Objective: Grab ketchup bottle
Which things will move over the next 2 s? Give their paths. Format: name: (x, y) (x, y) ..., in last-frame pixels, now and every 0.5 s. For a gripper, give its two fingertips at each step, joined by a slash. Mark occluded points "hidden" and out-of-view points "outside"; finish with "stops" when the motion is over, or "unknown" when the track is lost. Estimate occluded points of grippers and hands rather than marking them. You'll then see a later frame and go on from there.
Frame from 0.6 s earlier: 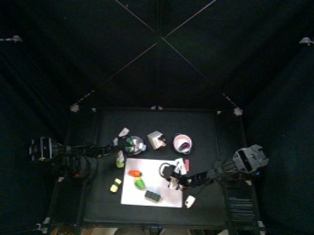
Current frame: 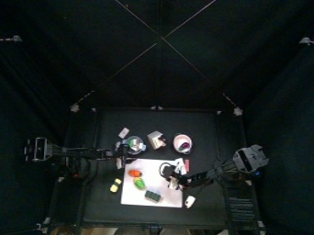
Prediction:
robot's left gripper: (137, 152)/(137, 162) (137, 155)/(137, 166) (138, 151)/(138, 162) (133, 144)/(134, 155) (133, 145)/(134, 156)
robot's right gripper: (164, 177)/(168, 167) (171, 177)/(177, 169) (176, 180)/(184, 174) (177, 183)/(185, 178) (177, 185)/(186, 180)

